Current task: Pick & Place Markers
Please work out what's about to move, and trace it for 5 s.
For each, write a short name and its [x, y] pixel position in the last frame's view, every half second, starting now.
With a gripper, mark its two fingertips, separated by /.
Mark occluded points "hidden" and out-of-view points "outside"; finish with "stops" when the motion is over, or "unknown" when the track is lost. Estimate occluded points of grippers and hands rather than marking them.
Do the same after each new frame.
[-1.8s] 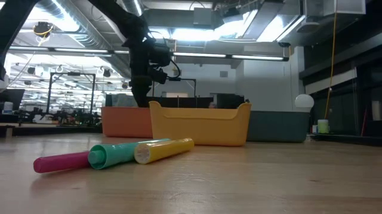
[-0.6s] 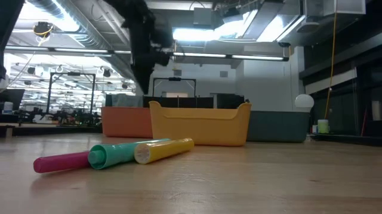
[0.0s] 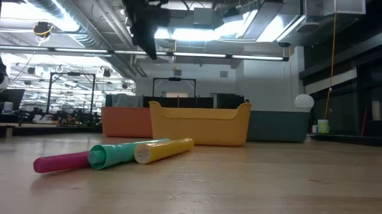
robot's left gripper: [154, 59]/[154, 59] [148, 38]/[148, 38] [133, 17]/[133, 17] [121, 2]/[121, 2] outside outside outside outside [152, 38]/[152, 37] [145, 88]/[145, 88] [168, 88]/[171, 86]

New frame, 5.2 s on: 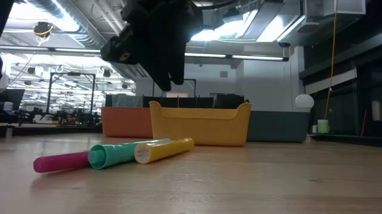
green highlighter: [129, 153] [129, 153] [129, 153] [129, 153] [129, 153] [129, 153] [129, 153] [129, 153] [137, 154] [152, 155] [167, 157]
yellow highlighter: [164, 150] [164, 150] [164, 150] [164, 150] [164, 150] [164, 150] [164, 150] [164, 150] [194, 153] [246, 158] [308, 163]
robot's left gripper: [167, 89]/[177, 84] [157, 105]/[174, 98] [161, 107]/[175, 103] [161, 107]/[174, 103] [159, 107]/[172, 102] [156, 130]/[170, 126] [150, 133]/[165, 130] [150, 134]/[164, 131] [151, 139]/[166, 137] [153, 136]/[168, 133] [167, 124]/[182, 119]

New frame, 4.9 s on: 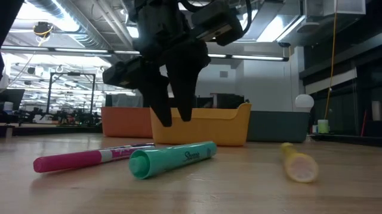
green highlighter: [172, 158] [146, 155] [147, 155] [152, 156] [147, 156] [144, 155] [147, 147] [150, 122] [160, 76] [176, 39] [184, 30]
yellow highlighter: [298, 162] [346, 166] [377, 162] [368, 164] [339, 165] [341, 166] [360, 165] [364, 165] [354, 167] [356, 167] [364, 165]
robot's left gripper: [168, 124]/[183, 119] [169, 118]/[185, 112] [160, 134]/[176, 131] [165, 149]/[183, 147] [161, 159]/[178, 158] [162, 160]/[170, 160] [163, 157]/[171, 157] [168, 134]/[176, 132] [182, 75]/[188, 72] [189, 41]/[194, 37] [193, 32]/[197, 29]

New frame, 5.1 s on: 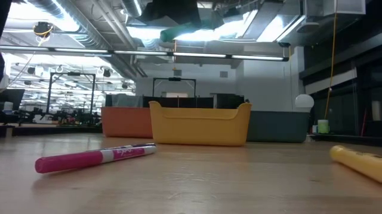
green highlighter: [185, 29] [181, 29] [171, 32] [161, 36] [146, 32] [143, 35] [143, 53] [141, 63] [134, 77] [132, 91] hidden
yellow highlighter: [365, 165] [355, 167] stops
robot's left gripper: [193, 31]/[196, 28] [187, 29]/[190, 26] [178, 36]/[180, 34] [167, 37]/[170, 36] [154, 29]/[156, 28] [149, 34]/[150, 33] [148, 52]/[149, 52] [148, 63]/[149, 63] [140, 77]/[141, 77] [140, 91]/[140, 91] [139, 105]/[139, 105]

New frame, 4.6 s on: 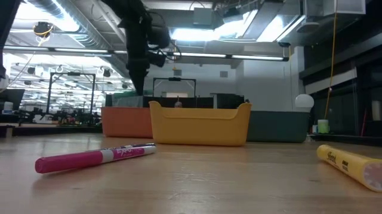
robot's left gripper: [140, 94]/[140, 94] [140, 107]/[140, 108] [141, 114]/[141, 114] [149, 117]/[148, 117] [150, 121]/[149, 121] [150, 121]/[148, 121] [150, 121]/[148, 121] [144, 120]/[143, 120] [147, 102]/[147, 102] [150, 80]/[150, 80] [152, 48]/[152, 48]

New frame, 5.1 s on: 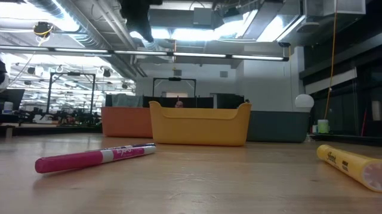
robot's left gripper: [151, 42]/[151, 42] [147, 23]/[147, 23] [125, 13]/[125, 13] outside outside outside outside outside outside outside outside

